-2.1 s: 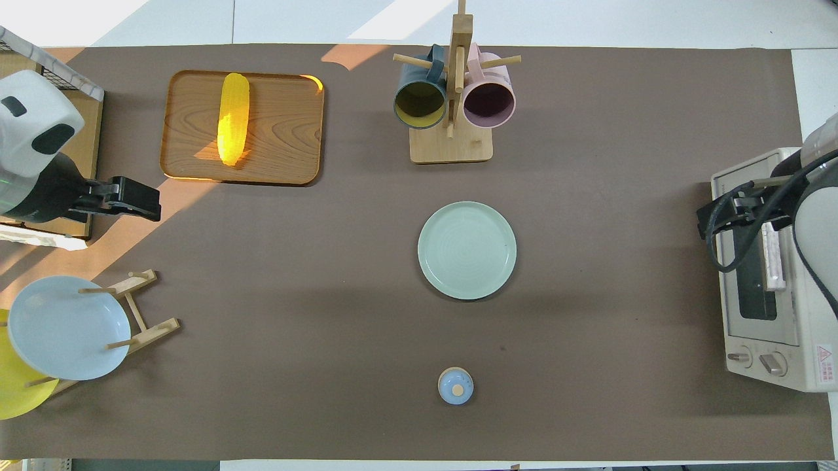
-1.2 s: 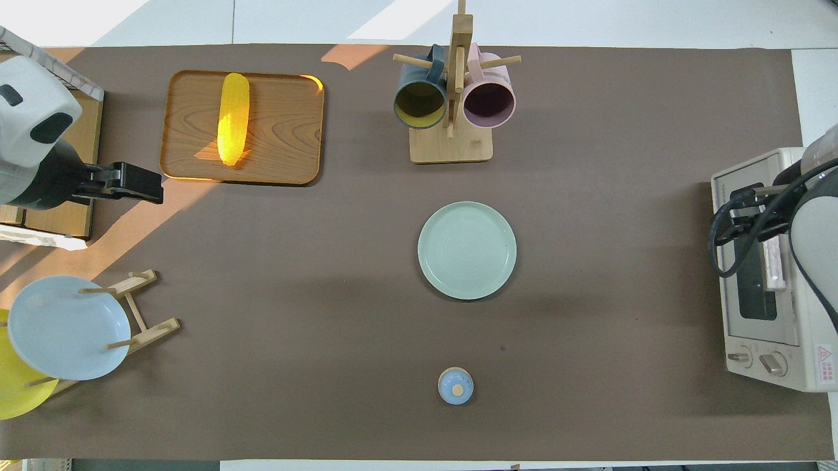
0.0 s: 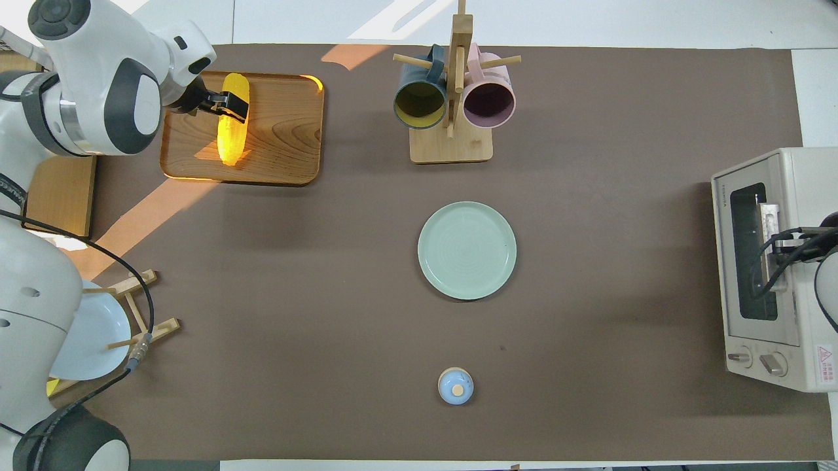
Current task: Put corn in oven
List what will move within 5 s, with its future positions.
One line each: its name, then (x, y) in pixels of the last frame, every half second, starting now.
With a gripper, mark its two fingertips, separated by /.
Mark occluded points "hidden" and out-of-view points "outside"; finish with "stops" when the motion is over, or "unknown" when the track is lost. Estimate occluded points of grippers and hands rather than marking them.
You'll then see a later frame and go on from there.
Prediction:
yellow corn cob: (233, 119) (233, 119) (233, 119) (230, 120) (223, 128) (291, 176) (412, 245) (461, 259) (467, 254) (465, 253) hidden
toaster oven door with glass window: (756, 250) (748, 250) (711, 253) (690, 255) (681, 256) stops
robot's left gripper: (238, 114)/(193, 108) (242, 114)/(198, 105) (245, 117)/(208, 108) (241, 119)/(216, 113) (229, 114)/(200, 112) (310, 171)/(278, 170) (425, 231)/(394, 232) (476, 251)/(448, 253) (479, 243)/(435, 247) (362, 190)/(308, 197) (229, 161)/(171, 165)
robot's right gripper: (782, 257)/(782, 257) (764, 257)/(764, 257) (674, 244)/(673, 244) (636, 239)/(635, 239) (609, 242)/(609, 242) (585, 223)/(584, 223) (585, 221)/(585, 221) (585, 221)/(585, 221) (586, 222)/(583, 221) (542, 215)/(525, 213) (409, 227)/(391, 224)

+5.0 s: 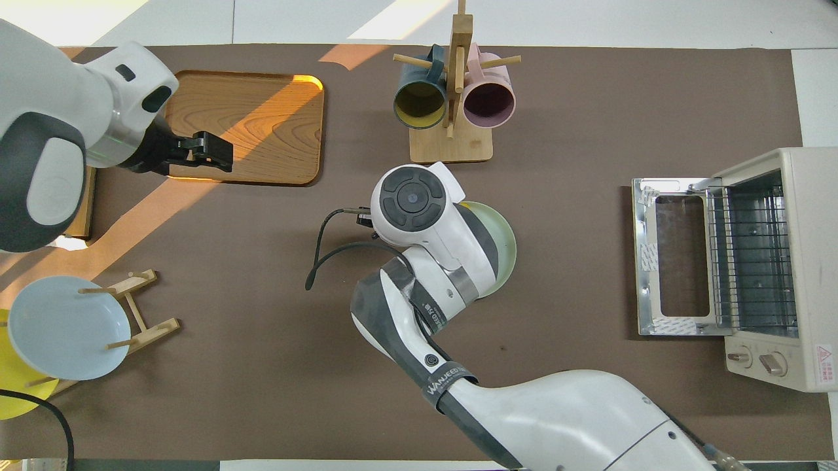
yellow corn cob: hidden (468, 253) (473, 251) (510, 242) (650, 228) (742, 246) hidden hidden hidden hidden hidden
pale green plate: (467, 250) (470, 250) (473, 249) (507, 244) (631, 230) (721, 249) hidden hidden hidden hidden hidden
robot's left gripper: (225, 161)/(167, 165) (165, 194)/(98, 196) (175, 210)/(110, 210) (170, 204)/(103, 204) (170, 205)/(103, 205) (168, 206)/(102, 205) (168, 206)/(101, 206) (162, 205)/(95, 206) stops
robot's right gripper: (407, 228)/(389, 225) (422, 238)/(398, 236) (429, 246)/(408, 244) (450, 241)/(449, 241) (573, 223)/(572, 223) (662, 242)/(660, 242) (703, 254)/(701, 254) (715, 259)/(700, 260) (703, 241)/(682, 243) (626, 243)/(626, 243) (626, 256)/(626, 256)

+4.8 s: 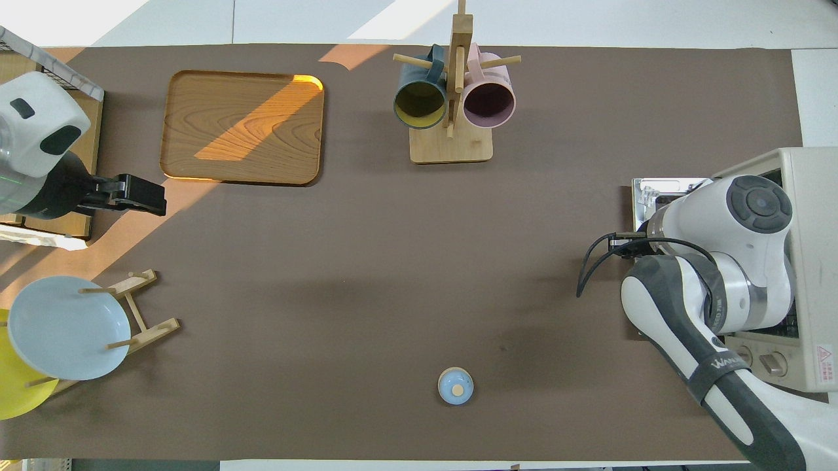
toaster oven door with glass window: (680, 256) (680, 256) (685, 255) (729, 252) (756, 250) stops
robot's right gripper: (624, 253)/(624, 253) (628, 257)/(627, 257) (631, 255)/(631, 255) (724, 243)/(723, 243) (774, 218)/(773, 218) (747, 220)/(722, 223) (775, 213)/(709, 219) (761, 216)/(695, 224) (766, 216)/(699, 224) (779, 216)/(712, 222) (787, 202)/(718, 208)

